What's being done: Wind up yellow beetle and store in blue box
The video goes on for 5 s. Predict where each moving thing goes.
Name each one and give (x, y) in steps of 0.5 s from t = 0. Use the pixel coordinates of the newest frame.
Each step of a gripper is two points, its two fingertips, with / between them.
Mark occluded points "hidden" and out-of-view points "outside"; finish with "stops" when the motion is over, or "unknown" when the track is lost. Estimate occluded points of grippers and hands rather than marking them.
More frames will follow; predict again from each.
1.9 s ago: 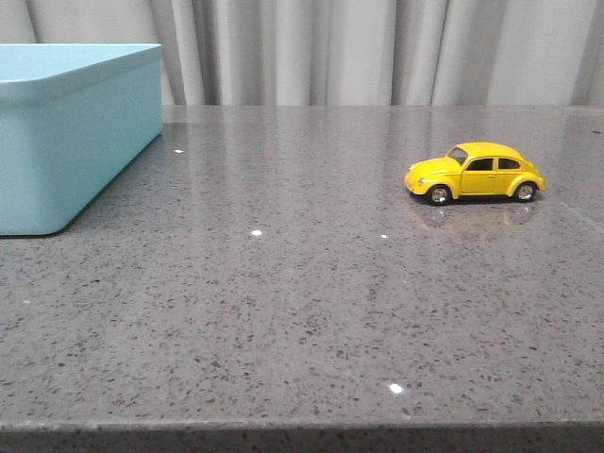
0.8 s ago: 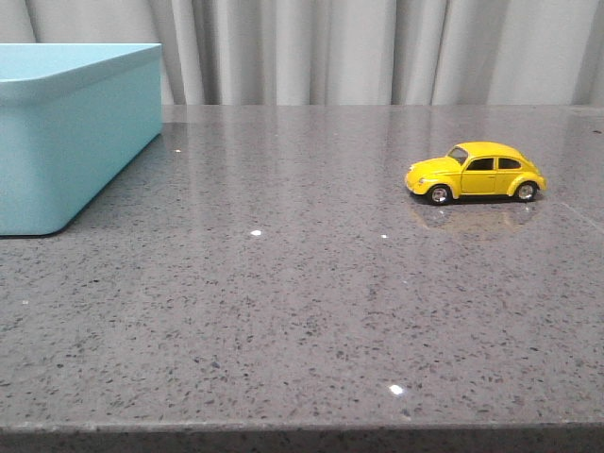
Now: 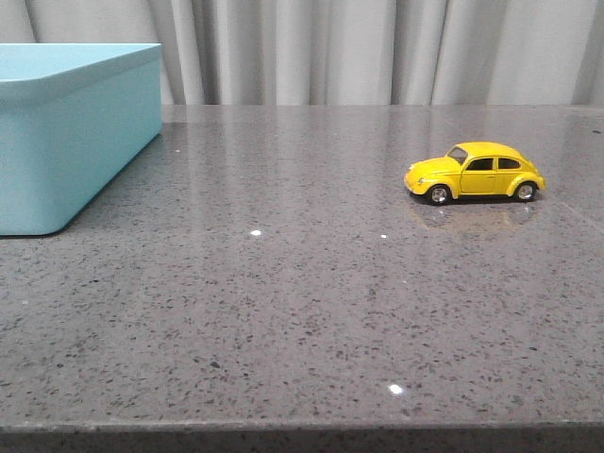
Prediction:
yellow toy beetle car: (476, 174) (476, 174) (476, 174) (476, 174) (476, 174) (473, 174) (487, 173) (544, 171) (512, 171) (371, 176) (182, 182)
robot's right gripper: outside outside outside (501, 19)/(570, 34) (430, 92)/(496, 104) (430, 141)/(496, 151) (440, 144)/(506, 152) (544, 146)/outside outside outside outside

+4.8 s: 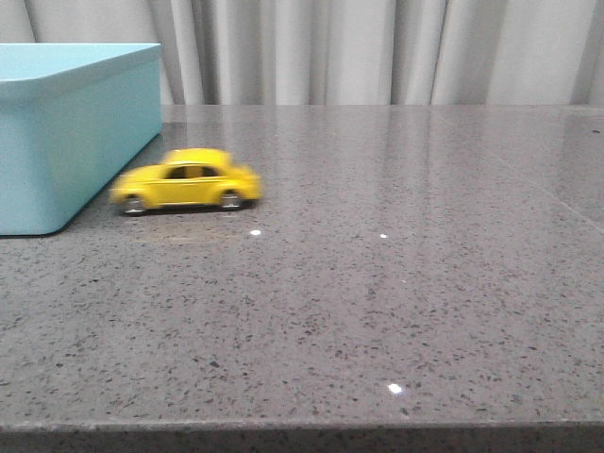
yellow toy beetle car: (187, 182) (174, 183) (164, 183) (164, 183) (166, 178) (168, 172) (170, 167) hidden hidden hidden hidden
robot's left gripper: outside outside outside (161, 1)/(179, 27) (195, 142)/(207, 171) (197, 173)/(207, 201) (207, 151)/(214, 168) outside outside (3, 109)/(28, 118) (13, 140)/(39, 148)

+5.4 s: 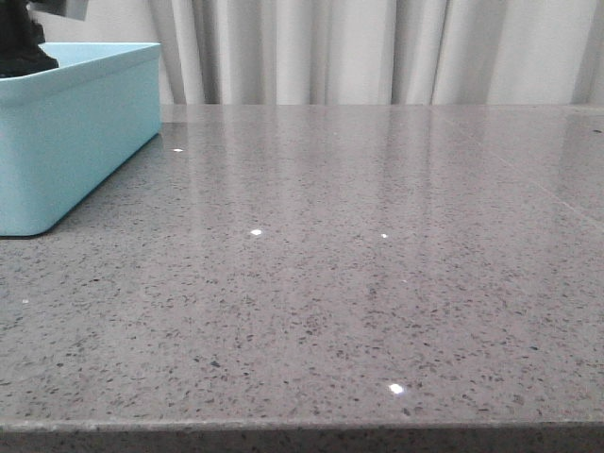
robot's left gripper: (9, 132)/(37, 141) outside outside stops

